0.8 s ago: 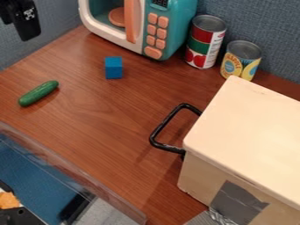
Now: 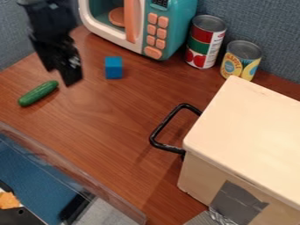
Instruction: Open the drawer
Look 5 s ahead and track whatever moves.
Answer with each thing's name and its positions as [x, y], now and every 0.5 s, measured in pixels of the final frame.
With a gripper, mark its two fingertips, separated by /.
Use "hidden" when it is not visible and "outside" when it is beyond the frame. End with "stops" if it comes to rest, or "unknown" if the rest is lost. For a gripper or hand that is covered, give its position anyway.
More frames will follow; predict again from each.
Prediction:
wooden drawer with red front and black handle: [239, 150] [239, 150] [239, 150] [239, 150] [239, 150] [230, 146] [209, 136] [191, 128] [179, 122] [174, 120] [172, 119]
black robot gripper: [51, 70]/[71, 85] [94, 93]/[117, 108] [124, 109]/[152, 123] [134, 117]/[162, 128] [140, 126]/[166, 136] [140, 130]/[155, 136] [127, 120]/[134, 124] [110, 111]/[117, 117] [97, 105]/[105, 111] [91, 103]/[103, 111] [86, 102]/[103, 112]

